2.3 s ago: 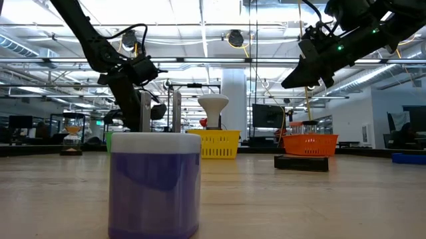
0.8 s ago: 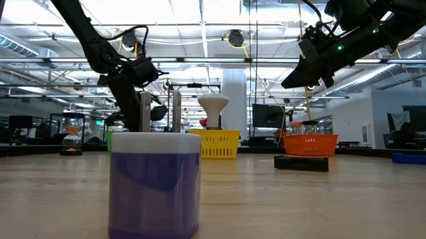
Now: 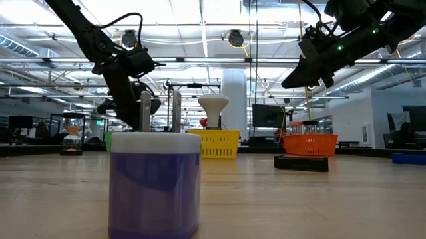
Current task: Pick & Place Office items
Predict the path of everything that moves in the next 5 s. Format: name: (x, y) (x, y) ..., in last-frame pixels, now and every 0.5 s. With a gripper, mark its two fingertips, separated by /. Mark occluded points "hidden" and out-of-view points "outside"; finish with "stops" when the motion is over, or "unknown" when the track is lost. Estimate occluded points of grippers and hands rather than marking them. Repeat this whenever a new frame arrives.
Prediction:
purple USB wall charger: (155, 178) (155, 178) (155, 178) (155, 178) (155, 178) (155, 178) (155, 178) (155, 178) (167, 176) (188, 173) (187, 167)
robot's left gripper: (140, 130)/(140, 130) (148, 130)/(148, 130) (140, 135)/(141, 135) (134, 121)/(135, 122) (164, 117)/(165, 117) (169, 98)/(169, 98) (160, 87)/(159, 86) (173, 101)/(164, 95) (181, 125)/(107, 100) (208, 140)/(187, 129) (235, 61)/(235, 58)
robot's right gripper: (281, 84)/(283, 85) (281, 84)/(283, 85) (281, 84)/(283, 85) (281, 84)/(283, 85) (281, 84)/(283, 85) (278, 77)/(279, 78) (280, 75)/(279, 76) (289, 95)/(289, 95) (289, 99)/(289, 99) stops

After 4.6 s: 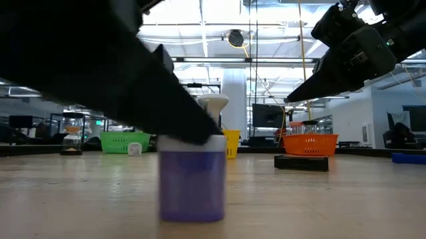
purple USB wall charger: (192, 173) (186, 166) (194, 167) (196, 166) (219, 138) (250, 93) (262, 73) (276, 51) (280, 44) stops
robot's left gripper: (216, 133)/(205, 123) (235, 43)/(235, 43) (191, 108)/(172, 106) (213, 160)/(183, 174) (227, 129)/(218, 126) (250, 100)/(247, 84) (263, 85)/(263, 67) (278, 53)/(277, 28) (277, 57)/(278, 34) (278, 50)/(279, 25) (276, 56)/(277, 32)
robot's right gripper: (289, 98)/(289, 98) (289, 99)/(289, 99) (289, 99)/(289, 99) (290, 99)/(290, 99) (293, 79)/(288, 80) (269, 109)/(255, 80) (281, 89)/(268, 61) (275, 81)/(266, 56) (278, 65)/(275, 44) (297, 55)/(289, 28) (286, 47)/(281, 33)

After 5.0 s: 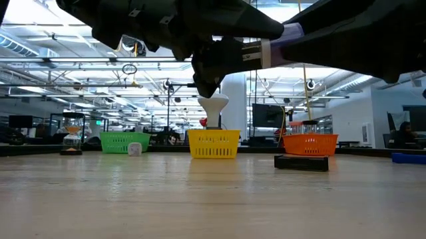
purple USB wall charger: (280, 46) (274, 38) (248, 12) (240, 10) (232, 8) (221, 14) (191, 63) (192, 104) (201, 127) stops
robot's left gripper: (276, 56)/(277, 32) (269, 42)/outside (232, 32)/outside (233, 29)/outside (232, 14)/outside (230, 18)/outside (180, 84)/(184, 78) (194, 107)/(196, 107) (202, 129)/(202, 131) (201, 133)/(201, 134) (201, 133)/(201, 134)
robot's right gripper: (286, 47)/(281, 33) (276, 40)/(273, 28) (251, 10)/(252, 1) outside (228, 1)/outside (227, 13)/(234, 3) (262, 43)/(267, 35) (265, 44)/(266, 44) (266, 49)/(266, 49) (281, 2)/(281, 2) (268, 57)/(268, 57)

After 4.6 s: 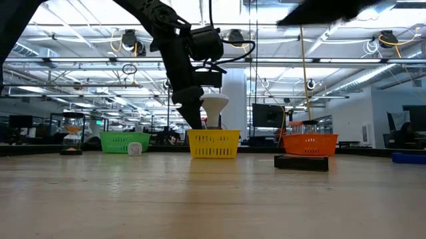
robot's left gripper: (201, 133)/(201, 134) (201, 133)/(201, 134) (201, 131)/(200, 132) (200, 136)/(199, 138) (200, 142)/(199, 143) (197, 145)/(196, 147) (195, 128)/(193, 132) (191, 94)/(190, 94) (174, 99)/(174, 98) (170, 86)/(170, 85) (167, 81)/(167, 80)
robot's right gripper: (276, 27)/(276, 27) (267, 51)/(267, 51) (266, 47)/(266, 47) (266, 47)/(266, 47) (266, 47)/(266, 47) (266, 47)/(266, 47) (266, 47)/(266, 47) (271, 63)/(271, 63) (256, 124)/(256, 124) (239, 134)/(239, 134) (236, 122)/(236, 122)

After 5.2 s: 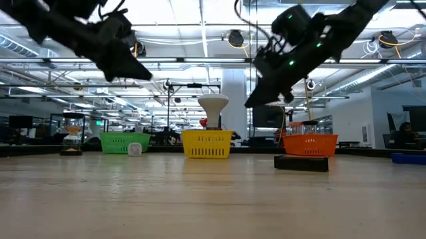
hourglass with orange sand: (72, 134) (72, 134) (72, 134) (72, 134) (72, 134) (85, 122) (140, 89) (204, 114) (225, 125) (224, 128) (224, 131)
robot's left gripper: (155, 78)/(155, 77) (77, 81)/(80, 80) (69, 98)/(83, 99) (73, 112)/(87, 114) (69, 121)/(80, 124) (73, 114)/(81, 115) (135, 74)/(141, 65) (221, 93)/(223, 89) (224, 111)/(225, 111) (224, 110)/(226, 110) (216, 61)/(215, 57)
robot's right gripper: (245, 106)/(245, 106) (255, 96)/(255, 96) (255, 96)/(255, 96) (255, 96)/(255, 96) (255, 96)/(255, 96) (255, 96)/(255, 96) (279, 87)/(279, 87) (287, 81)/(287, 81) stops

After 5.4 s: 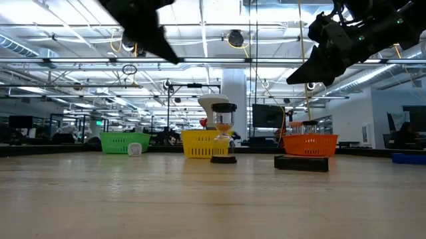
hourglass with orange sand: (224, 133) (224, 133) (224, 133) (224, 133) (224, 133) (224, 133) (224, 133) (224, 133) (224, 133) (225, 129) (254, 102)
robot's left gripper: (182, 62)/(180, 59) (143, 56)/(143, 54) (141, 73)/(141, 73) (138, 76)/(138, 75) stops
robot's right gripper: (286, 80)/(286, 80) (281, 68)/(281, 68) (278, 68)/(278, 68) (274, 67)/(274, 67) (257, 47)/(257, 47) (257, 44)/(257, 45) (238, 49)/(246, 62) (223, 73)/(234, 85) (213, 114)/(225, 117) (215, 121)/(225, 123) (238, 74)/(245, 79)

